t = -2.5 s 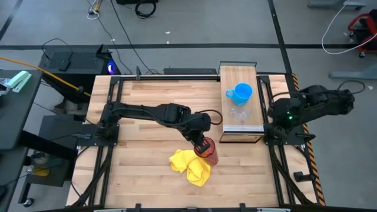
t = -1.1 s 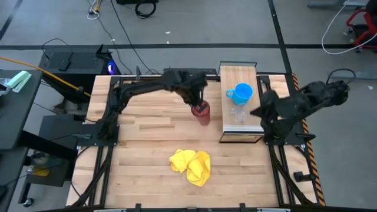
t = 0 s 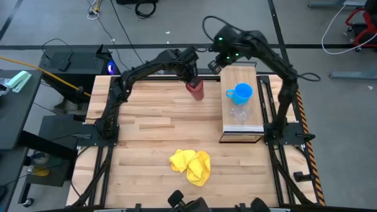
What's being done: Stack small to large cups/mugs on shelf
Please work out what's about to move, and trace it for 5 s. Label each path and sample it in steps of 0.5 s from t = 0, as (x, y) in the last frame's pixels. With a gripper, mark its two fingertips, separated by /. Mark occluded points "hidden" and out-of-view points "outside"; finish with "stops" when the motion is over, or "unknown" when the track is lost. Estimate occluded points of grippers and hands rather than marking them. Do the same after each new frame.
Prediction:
red translucent plastic cup: (196, 89) (199, 91) (201, 91) (203, 90) stops
robot's left gripper: (191, 81)/(191, 81) (192, 84)/(193, 85) (195, 83)/(196, 84) (196, 82)/(198, 83) (197, 74)/(199, 76) (178, 66)/(180, 68) (160, 62)/(162, 64) (156, 61)/(158, 62) stops
robot's right gripper: (217, 63)/(218, 63) (218, 66)/(218, 66) (219, 67)/(219, 67) (219, 67)/(220, 66) (219, 67)/(220, 66) (216, 70)/(217, 69) (212, 75)/(215, 72) (209, 77)/(212, 75) (209, 78)/(212, 75) (211, 83)/(213, 81) (209, 83)/(211, 81)

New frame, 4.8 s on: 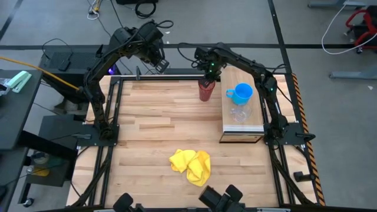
red translucent plastic cup: (206, 89) (205, 89) (208, 83) (222, 70) (237, 57) (244, 56) (247, 62) (247, 68) (246, 71) stops
robot's right gripper: (209, 83)/(211, 80) (209, 82)/(210, 81) (212, 76)/(212, 76) (226, 61)/(226, 61) (248, 54)/(248, 54) (257, 56)/(257, 56) (257, 60)/(257, 60) (257, 66)/(258, 66) (257, 69)/(257, 69) (254, 69)/(255, 69) (253, 68)/(254, 67)

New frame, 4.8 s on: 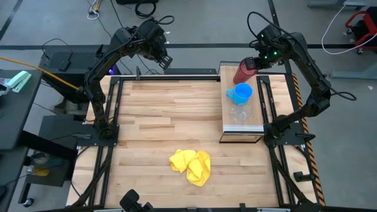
robot's left gripper: (163, 56)/(163, 56) (163, 55)/(163, 56) (163, 55)/(163, 56) (162, 55)/(163, 56) (162, 55)/(164, 56) (162, 55)/(163, 56) (164, 56)/(164, 57) (177, 69)/(177, 69) (156, 54)/(156, 55) (146, 48)/(146, 49) (167, 54)/(167, 55)
robot's right gripper: (253, 69)/(255, 68) (252, 66)/(254, 66) (250, 64)/(253, 64) (250, 64)/(253, 63) (251, 59)/(254, 58) (258, 51)/(261, 50) (280, 66)/(281, 64) (305, 84)/(304, 81) (351, 89)/(349, 85) outside (352, 76)/(345, 72)

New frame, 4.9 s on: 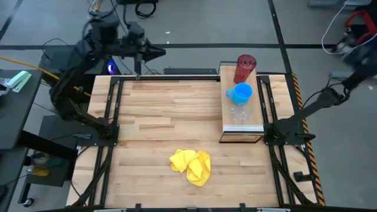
robot's left gripper: (165, 51)/(165, 52) (150, 53)/(150, 54) (139, 56)/(139, 57) (124, 64)/(124, 65) (92, 64)/(92, 65) (117, 53)/(117, 54) (175, 75)/(174, 77) (155, 127)/(155, 129) (110, 152)/(108, 154) (84, 137)/(82, 138) (81, 127)/(80, 128)
robot's right gripper: (367, 63)/(360, 59) (351, 79)/(344, 75) (363, 69)/(358, 65) (356, 74)/(351, 71) (357, 74)/(352, 70) (356, 74)/(351, 71) (356, 74)/(350, 71) (353, 76)/(348, 72) (354, 75)/(348, 73) (357, 72)/(351, 69) (336, 68)/(332, 65)

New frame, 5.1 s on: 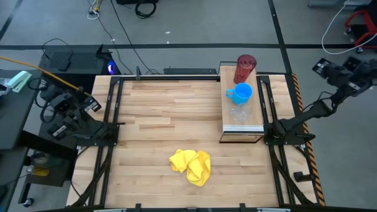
robot's left gripper: (82, 127)/(80, 128) (83, 129)/(82, 130) (86, 130)/(84, 131) (87, 131)/(85, 132) (87, 131)/(86, 132) (96, 138)/(94, 139) (100, 142)/(99, 143) stops
robot's right gripper: (329, 70)/(325, 68) (314, 80)/(310, 77) (279, 102)/(277, 98) (273, 79)/(274, 77) (265, 84)/(266, 82) (254, 88)/(255, 86) (253, 88)/(255, 85) (265, 77)/(267, 75) (278, 70)/(281, 68) (275, 62)/(278, 61) (279, 60)/(282, 59)

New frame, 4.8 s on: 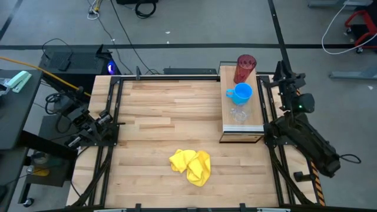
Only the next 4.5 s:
robot's left gripper: (100, 142)/(98, 144) (100, 142)/(98, 143) (101, 143)/(100, 145) (103, 144)/(102, 146) (107, 147)/(106, 148) (113, 151)/(112, 153) (117, 154)/(115, 155) (132, 148)/(131, 149) (135, 146)/(135, 147) (137, 147)/(136, 148)
robot's right gripper: (279, 60)/(282, 60) (279, 59)/(282, 59) (283, 66)/(286, 66) (274, 69)/(276, 69) (268, 73)/(271, 73) (265, 75)/(268, 75) (263, 78)/(266, 78) (262, 81)/(265, 80) stops

